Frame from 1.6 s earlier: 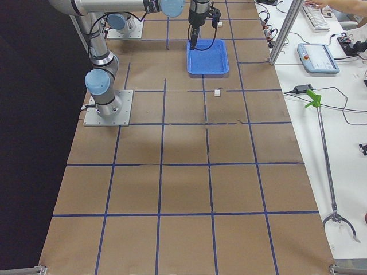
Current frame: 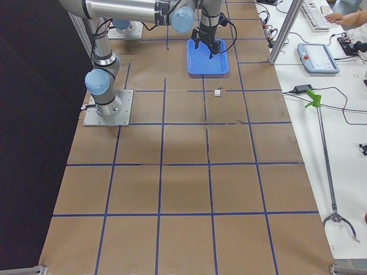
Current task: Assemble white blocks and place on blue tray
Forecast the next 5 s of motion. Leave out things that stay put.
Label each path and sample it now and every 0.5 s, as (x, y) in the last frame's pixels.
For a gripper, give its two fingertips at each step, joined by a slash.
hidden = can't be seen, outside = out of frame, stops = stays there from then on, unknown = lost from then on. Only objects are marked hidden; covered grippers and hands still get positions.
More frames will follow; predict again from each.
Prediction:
white block: (217, 93) (217, 93) (217, 93) (217, 93) hidden hidden (217, 93) (217, 93) (217, 88) (217, 84) (214, 79)
white block: hidden hidden hidden (220, 24) (220, 24) (220, 25) (219, 28) (214, 40) hidden hidden hidden
robot's left gripper: outside (214, 1)/(214, 8) (220, 16)/(221, 24) (221, 21)/(221, 28) (220, 24)/(221, 28) (221, 23)/(221, 26) (220, 31)/(217, 33) (215, 43)/(211, 44) (208, 51)/(203, 51) (206, 57)/(201, 57) (210, 51)/(200, 51)
robot's right gripper: (197, 49)/(211, 58) (206, 66)/(222, 67) (209, 77)/(224, 78) (208, 86)/(223, 87) (207, 90)/(221, 91) (209, 91)/(224, 92) (211, 91)/(223, 91) (214, 92)/(220, 92) (215, 90)/(221, 90) (216, 85)/(222, 85) (208, 76)/(214, 75)

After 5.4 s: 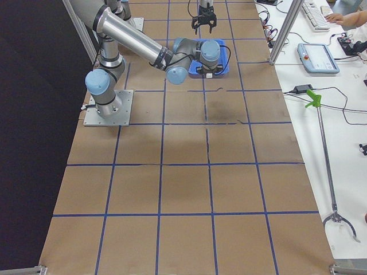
white block: (209, 75) (209, 67) (209, 61) (207, 60) (206, 59) stops
robot's left gripper: (209, 33)/(195, 34) (199, 7)/(187, 10) outside/(184, 1) outside outside outside stops
robot's right gripper: (206, 74)/(212, 74) (206, 68)/(212, 68) (207, 59)/(212, 59) (205, 58)/(210, 58) (203, 58)/(207, 58) stops

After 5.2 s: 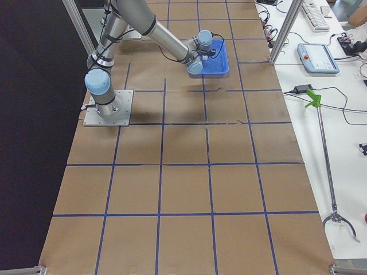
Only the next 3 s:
robot's right gripper: (201, 56)/(208, 56) (201, 56)/(208, 56) (200, 54)/(213, 56) (203, 54)/(216, 59) (201, 59)/(212, 67) (196, 51)/(199, 62) (195, 37)/(195, 48)

